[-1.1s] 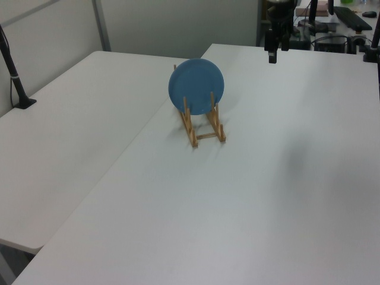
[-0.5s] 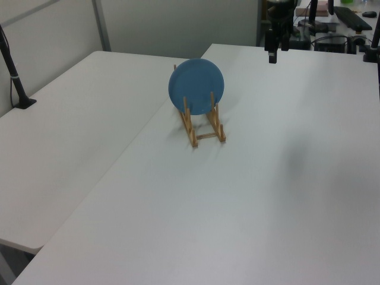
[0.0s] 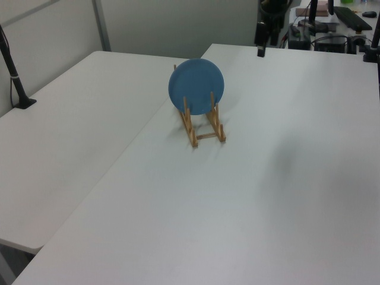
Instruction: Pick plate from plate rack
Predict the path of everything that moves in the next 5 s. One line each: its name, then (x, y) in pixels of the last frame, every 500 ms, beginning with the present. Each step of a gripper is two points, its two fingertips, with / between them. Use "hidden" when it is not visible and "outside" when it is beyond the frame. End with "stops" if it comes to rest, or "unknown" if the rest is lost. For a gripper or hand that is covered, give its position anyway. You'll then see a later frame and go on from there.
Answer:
blue plate: (196, 87) (196, 87) (196, 87) (196, 87) (196, 86) (195, 79) (194, 57) (199, 59) (226, 91) (269, 116) (289, 137)
gripper: (273, 46)/(261, 56) (244, 46)/(230, 58) (222, 59)/(212, 67) (219, 61)/(210, 69) (216, 64)/(211, 68) (214, 61)/(213, 63) (218, 34)/(216, 35) (220, 45)/(219, 46) (244, 74)/(243, 75) (270, 96)/(271, 96) (280, 123)/(281, 123)

